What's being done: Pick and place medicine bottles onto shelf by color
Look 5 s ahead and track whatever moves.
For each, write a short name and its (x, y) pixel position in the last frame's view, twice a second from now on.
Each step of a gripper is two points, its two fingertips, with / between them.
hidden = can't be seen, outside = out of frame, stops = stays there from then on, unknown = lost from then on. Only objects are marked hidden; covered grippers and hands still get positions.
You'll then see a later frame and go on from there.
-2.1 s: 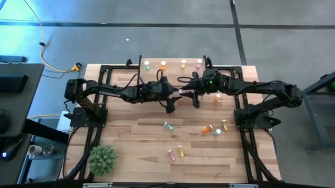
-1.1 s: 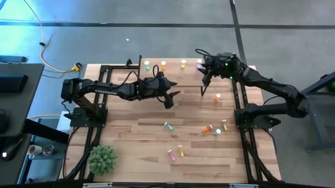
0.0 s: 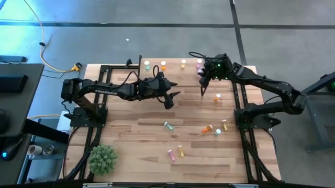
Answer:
robot's left gripper: (178, 85)/(180, 92) (178, 85)/(180, 92) (178, 85)/(180, 92) (178, 85)/(180, 92) (177, 86)/(179, 93) (176, 92)/(178, 99) (173, 102)/(175, 109) (158, 110)/(160, 117) (142, 115)/(145, 122) (140, 117)/(143, 124) (140, 118)/(142, 125)
robot's right gripper: (198, 73)/(200, 71) (197, 73)/(199, 71) (197, 74)/(200, 71) (197, 73)/(201, 70) (202, 74)/(205, 70) (203, 94)/(206, 90) (208, 105)/(211, 101) (197, 116)/(200, 111) (178, 122)/(179, 116) (170, 121)/(171, 115) (169, 126)/(171, 120)

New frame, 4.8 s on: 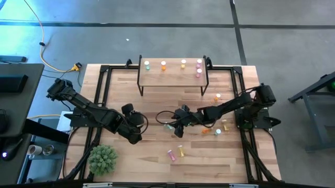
teal medicine bottle: (169, 126) (169, 126) (169, 126) (169, 126) (166, 128) (162, 130) (162, 129) (161, 128) stops
robot's left gripper: (140, 118)/(142, 125) (141, 118)/(143, 125) (141, 118)/(143, 125) (140, 121)/(142, 128) (139, 125)/(140, 132) (149, 128)/(148, 136) (157, 124)/(158, 133) stops
robot's right gripper: (169, 124)/(171, 118) (169, 128)/(171, 122) (171, 131)/(172, 125) (171, 129)/(172, 126) (170, 132)/(171, 129) (164, 133)/(164, 129) (164, 132)/(164, 129) (164, 130)/(163, 127) (164, 130)/(164, 127) (164, 130)/(164, 127) (165, 129)/(165, 122)

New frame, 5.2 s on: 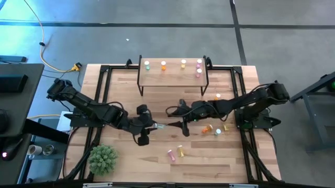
teal medicine bottle: (160, 126) (152, 105) hidden hidden hidden hidden hidden hidden hidden hidden hidden
robot's left gripper: (157, 123)/(157, 128) (149, 95)/(150, 99) (135, 65)/(138, 68) (136, 63)/(138, 66) (141, 68)/(143, 72) (144, 72)/(146, 75) (143, 71)/(145, 74) (144, 72)/(146, 75) (145, 72)/(147, 76) (144, 70)/(147, 75) (142, 68)/(145, 73)
robot's right gripper: (168, 124)/(168, 117) (177, 108)/(177, 100) (180, 102)/(181, 95) (181, 99)/(183, 92) stops

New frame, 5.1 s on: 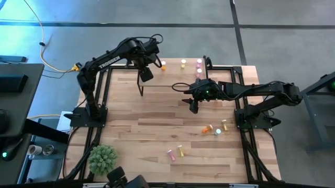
robot's left gripper: (142, 67)/(145, 73) (138, 65)/(141, 70) (144, 72)/(147, 78) (152, 88)/(154, 94) (161, 99)/(162, 105) (163, 93)/(164, 99) stops
robot's right gripper: (182, 100)/(184, 93) (183, 100)/(185, 93) (191, 107)/(193, 101) (200, 112)/(202, 106) (211, 104)/(216, 100) (223, 96)/(230, 93) (216, 102)/(222, 99) (204, 118)/(210, 116) (195, 138)/(200, 136) (189, 144)/(194, 143) (187, 141)/(192, 140)

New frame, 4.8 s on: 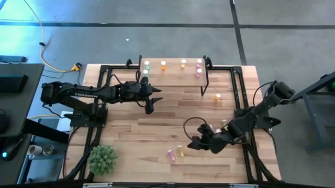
orange medicine bottle: (207, 129) hidden hidden hidden hidden hidden hidden hidden (170, 132) (168, 131) (165, 129)
robot's left gripper: (161, 92)/(163, 98) (161, 92)/(163, 98) (161, 92)/(162, 98) (160, 93)/(161, 99) (160, 93)/(161, 99) (160, 92)/(161, 98) (158, 88)/(159, 95) (152, 88)/(153, 94) (153, 101)/(152, 108) (151, 119)/(148, 125) (157, 123)/(154, 126)
robot's right gripper: (187, 145)/(192, 146) (198, 134)/(203, 130) (201, 131)/(202, 124) (204, 135)/(202, 128) (207, 133)/(205, 126) (206, 132)/(205, 128) (205, 131)/(205, 129) (189, 130)/(190, 128) (172, 128)/(174, 127) (161, 124)/(163, 124) (160, 122)/(162, 123)

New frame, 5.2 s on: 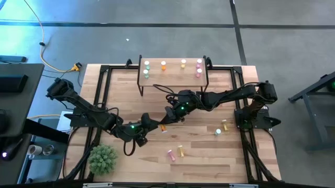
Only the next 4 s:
orange medicine bottle: (163, 128) (163, 128) (164, 128) (164, 128) (163, 127) (163, 127) (163, 123) (163, 112) (162, 104)
robot's left gripper: (160, 124)/(158, 127) (163, 128)/(161, 131) (165, 127)/(163, 130) (165, 127)/(163, 129) (165, 127)/(164, 129) (165, 126)/(164, 128) (164, 123)/(164, 125) (162, 107)/(162, 110) (161, 99)/(162, 102)
robot's right gripper: (161, 123)/(162, 123) (161, 124)/(162, 124) (161, 124)/(162, 124) (161, 123)/(162, 124) (160, 123)/(162, 124) (160, 123)/(162, 124) (158, 113)/(160, 114) (159, 101)/(160, 99) (161, 84)/(162, 81)

